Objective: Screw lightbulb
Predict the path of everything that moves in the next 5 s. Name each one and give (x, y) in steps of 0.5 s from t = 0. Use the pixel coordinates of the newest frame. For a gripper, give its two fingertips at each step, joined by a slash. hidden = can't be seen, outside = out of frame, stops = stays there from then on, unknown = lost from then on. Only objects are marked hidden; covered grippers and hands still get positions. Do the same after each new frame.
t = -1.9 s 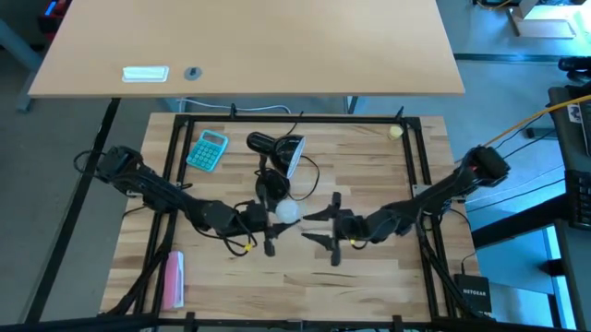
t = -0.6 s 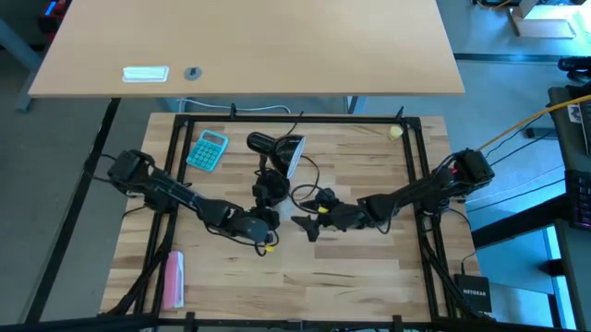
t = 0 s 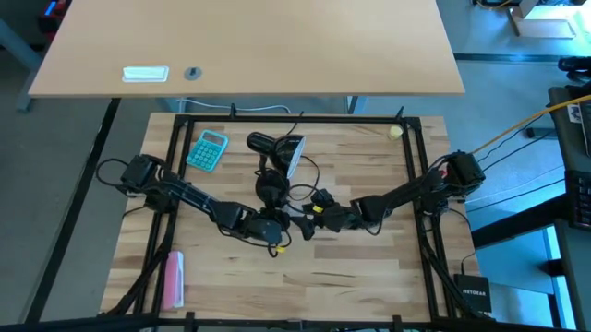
white lightbulb: hidden hidden hidden hidden hidden (305, 210) (316, 193) (320, 166) (320, 160) (312, 169) (305, 175)
black desk lamp: (276, 165) (276, 165) (276, 165) (276, 165) (276, 165) (276, 165) (276, 165) (276, 165) (276, 165) (274, 172) (271, 180)
robot's left gripper: (290, 203)/(291, 210) (290, 204)/(290, 211) (290, 204)/(291, 212) (289, 203)/(290, 212) (283, 200)/(284, 215) (264, 206)/(266, 224) (245, 171)/(247, 186) (242, 131)/(246, 146) (267, 135)/(262, 150) (268, 146)/(260, 158) (269, 156)/(258, 166)
robot's right gripper: (289, 216)/(298, 207) (287, 215)/(296, 206) (288, 214)/(296, 206) (289, 216)/(296, 210) (291, 216)/(296, 209) (311, 227)/(313, 212) (317, 200)/(320, 185) (322, 174)/(325, 160) (326, 167)/(328, 152) (317, 175)/(316, 160) (307, 185)/(308, 172)

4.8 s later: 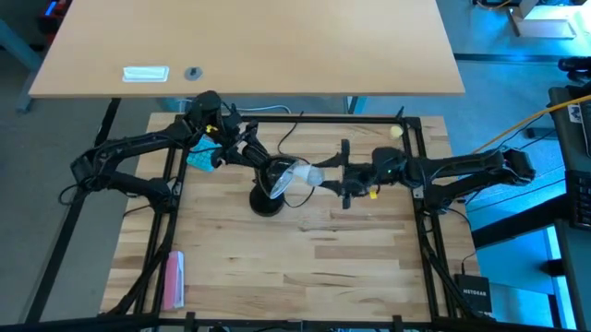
white lightbulb: (307, 174) (301, 176) (295, 179) (292, 181) (292, 183) (293, 184) (295, 189) (296, 192) stops
black desk lamp: (271, 180) (271, 180) (271, 181) (272, 181) (275, 182) (277, 184) (279, 187) (278, 190) stops
robot's left gripper: (266, 156)/(255, 166) (269, 156)/(258, 165) (270, 158)/(259, 166) (271, 161)/(260, 169) (276, 166)/(266, 175) (279, 171)/(269, 180) (279, 175)/(268, 185) (281, 179)/(269, 191) (282, 185)/(270, 199) stops
robot's right gripper: (313, 183)/(312, 168) (296, 179)/(298, 167) (286, 176)/(287, 164) (284, 175)/(284, 164) (286, 174)/(284, 164) (289, 173)/(287, 164) (285, 181)/(285, 168) (282, 185)/(286, 171) (282, 188)/(287, 176) (284, 186)/(290, 173) (281, 188)/(287, 178)

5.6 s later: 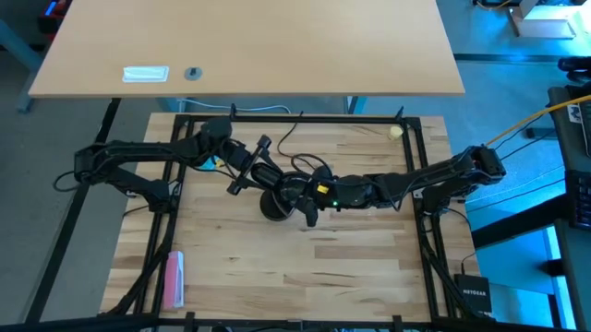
white lightbulb: (296, 191) (302, 190) (305, 192) (307, 196) (309, 199) (296, 210) (281, 212) (275, 211) (273, 210) (276, 206) (278, 207)
black desk lamp: (279, 191) (279, 190) (278, 191) (276, 195) (274, 198) (266, 205) (260, 206) (257, 207) (259, 206) (262, 208) (263, 209)
robot's left gripper: (283, 182)/(272, 197) (283, 175)/(271, 191) (282, 175)/(272, 191) (282, 175)/(272, 190) (279, 179)/(267, 193) (267, 185)/(252, 196) (263, 189)/(246, 199) (261, 191)/(244, 199) (263, 190)/(246, 198) stops
robot's right gripper: (282, 191)/(287, 183) (299, 194)/(303, 183) (307, 200)/(310, 188) (317, 199)/(320, 188) (325, 209)/(327, 197) (299, 220)/(303, 207) (277, 218)/(284, 206) (269, 211)/(278, 200) (266, 206)/(275, 195) (276, 201)/(281, 191) (286, 204)/(290, 196)

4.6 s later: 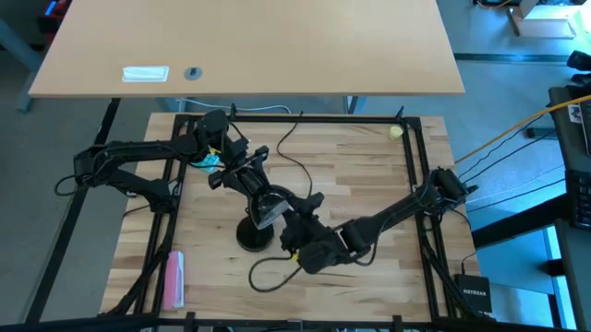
white lightbulb: (277, 206) (278, 208) (278, 209) (278, 211) (278, 212) (278, 215) (279, 219) (279, 222) (281, 223) stops
robot's left gripper: (266, 187)/(250, 197) (267, 187)/(252, 196) (268, 189)/(253, 198) (270, 191)/(255, 200) (271, 199)/(256, 209) (271, 203)/(255, 213) (270, 205)/(254, 216) stops
robot's right gripper: (280, 201)/(285, 192) (286, 203)/(290, 195) (284, 201)/(284, 196) (283, 197)/(283, 191) (279, 197)/(281, 190) (272, 204)/(278, 195) (269, 209)/(278, 199) (266, 213)/(275, 202) (266, 214)/(275, 205) (271, 213)/(279, 204) (277, 209)/(282, 203)

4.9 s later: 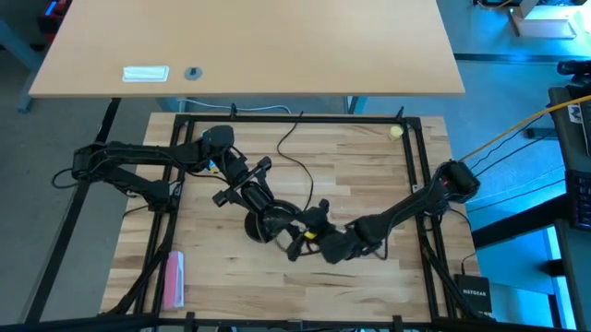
white lightbulb: (284, 223) (284, 219) (287, 218) (290, 216) (293, 215) (293, 215) (303, 218) (302, 225) (297, 241) (291, 258) (285, 267)
robot's left gripper: (270, 209)/(254, 220) (272, 207)/(256, 219) (276, 199)/(262, 212) (277, 197)/(264, 211) (278, 196)/(265, 209) (277, 196)/(264, 210) (278, 196)/(264, 210) (268, 179)/(253, 197) (242, 174)/(233, 194) (243, 217)/(231, 235) (258, 251)/(247, 271)
robot's right gripper: (278, 209)/(284, 202) (273, 210)/(276, 207) (277, 213)/(285, 202) (281, 215)/(288, 203) (278, 217)/(287, 199) (279, 213)/(286, 199) (298, 227)/(304, 212) (304, 224)/(310, 209) (316, 247)/(320, 232) (298, 277)/(301, 262) (284, 284)/(286, 268)

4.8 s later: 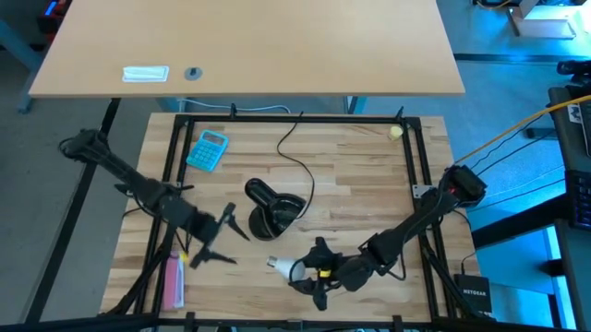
white lightbulb: (287, 267) (283, 267) (279, 267) (273, 265) (266, 262) (263, 242) (267, 232) (269, 228) (272, 225) (295, 228) (325, 234)
robot's left gripper: (249, 241)/(237, 261) (268, 260)/(257, 279) (269, 261)/(261, 276) (268, 263)/(265, 269) (256, 258)/(253, 266) (249, 234)/(246, 242) (252, 223)/(250, 231) (254, 220)/(252, 228) (254, 220)/(252, 230) (239, 193)/(235, 216) (247, 163)/(244, 181)
robot's right gripper: (288, 282)/(290, 266) (278, 282)/(280, 267) (277, 281)/(279, 266) (277, 282)/(279, 266) (294, 289)/(295, 266) (285, 253)/(295, 226) (270, 246)/(276, 219) (266, 243)/(272, 215) (267, 240)/(272, 218) (296, 235)/(306, 213) (318, 244)/(329, 225)

